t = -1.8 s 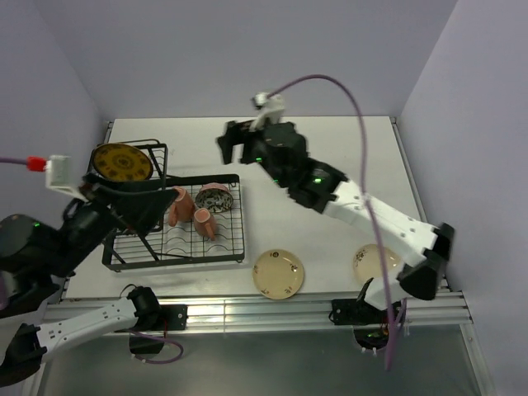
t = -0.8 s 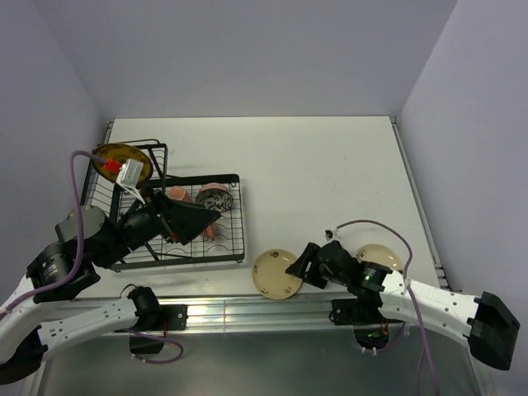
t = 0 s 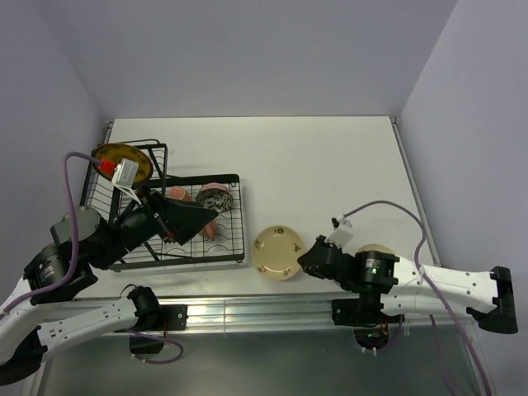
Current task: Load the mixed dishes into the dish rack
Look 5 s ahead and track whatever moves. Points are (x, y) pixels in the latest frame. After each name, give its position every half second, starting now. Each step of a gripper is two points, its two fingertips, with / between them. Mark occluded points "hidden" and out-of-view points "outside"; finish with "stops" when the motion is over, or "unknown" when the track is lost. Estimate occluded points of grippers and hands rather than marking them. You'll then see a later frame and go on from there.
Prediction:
cream plate with small motifs: (278, 252) (253, 193) (176, 150) (129, 164) (110, 180) (106, 184) (106, 186) (108, 189) (110, 191) (118, 189) (120, 189)
robot's left gripper: (202, 204)/(217, 210) (130, 166)/(129, 186) (100, 163)/(103, 171) (73, 167)/(76, 171) (66, 170)/(67, 174) (60, 174)/(58, 178) (66, 177)/(64, 179) (66, 178)/(63, 179) (68, 178)/(65, 180) (71, 180)/(67, 181) (97, 168)/(103, 170)
robot's right gripper: (300, 259)/(300, 259) (279, 194)/(279, 194) (203, 142)/(203, 142) (154, 156)/(154, 156) (134, 169)/(134, 169) (130, 174)/(130, 174) (130, 178)/(130, 178) (132, 182)/(132, 182) (135, 183)/(135, 183) (136, 188)/(148, 174) (165, 173)/(191, 156)

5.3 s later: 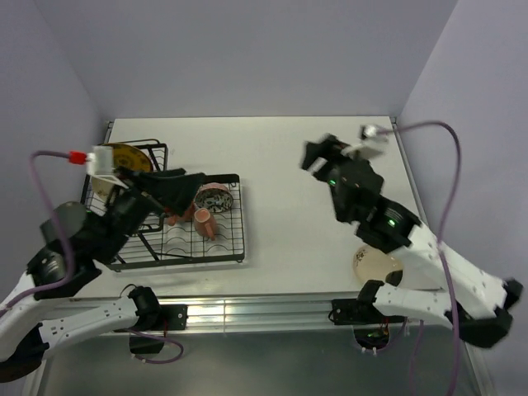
cream plate with black patch: (378, 266) (378, 266) (378, 266) (371, 265) (348, 255) (340, 249) (336, 246) (336, 246) (336, 246) (336, 246) (327, 239)
robot's left gripper: (183, 170)/(203, 173) (226, 188)/(244, 192) (229, 198)/(245, 204) (240, 204)/(258, 210) (244, 210)/(264, 215) (250, 230)/(273, 235) (271, 253)/(295, 256) (296, 257)/(316, 256) (313, 255)/(326, 252) (316, 255)/(318, 254) (304, 249)/(304, 248)
robot's right gripper: (304, 145)/(327, 152) (343, 222)/(343, 222) (366, 247)/(366, 247) (359, 257)/(359, 257) (332, 240)/(332, 240) (301, 198)/(317, 207) (350, 180)/(371, 198) (358, 186)/(379, 204) (366, 187)/(387, 205) (364, 190)/(386, 208) (351, 195)/(376, 208)

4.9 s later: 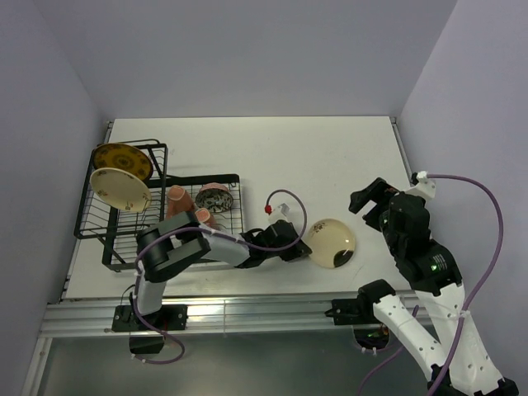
cream plate with black patch: (331, 243) (301, 211) (285, 212) (272, 212) (258, 204) (234, 187) (185, 178) (133, 197) (113, 207) (107, 211) (109, 215)
robot's left gripper: (309, 250)/(309, 250) (276, 219)/(276, 219) (258, 219)/(258, 219) (245, 223)/(245, 223) (233, 218)/(233, 218) (164, 195)/(183, 196) (85, 158)/(93, 164) (65, 166)/(59, 183) (45, 166)/(30, 168) (41, 172)/(27, 169) (43, 174)/(29, 170)
robot's right gripper: (353, 194)/(377, 208) (328, 211)/(350, 212) (304, 213)/(316, 208) (287, 203)/(288, 203) (278, 195)/(278, 195) (269, 167)/(269, 167) (199, 163)/(199, 163) (140, 177)/(140, 177) (126, 198)/(126, 198) (120, 197)/(120, 197) (121, 204)/(121, 204)

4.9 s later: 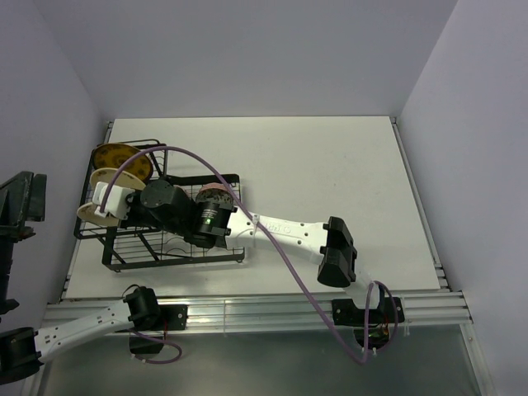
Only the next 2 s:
robot's left gripper: (42, 174)/(27, 170) (41, 176)/(27, 172) (44, 176)/(30, 172) (52, 177)/(41, 172) (103, 187)/(103, 180)
robot's right gripper: (120, 203)/(120, 203) (120, 204)/(120, 204) (124, 215)/(128, 201) (127, 213)/(139, 182) (195, 205)/(224, 183)

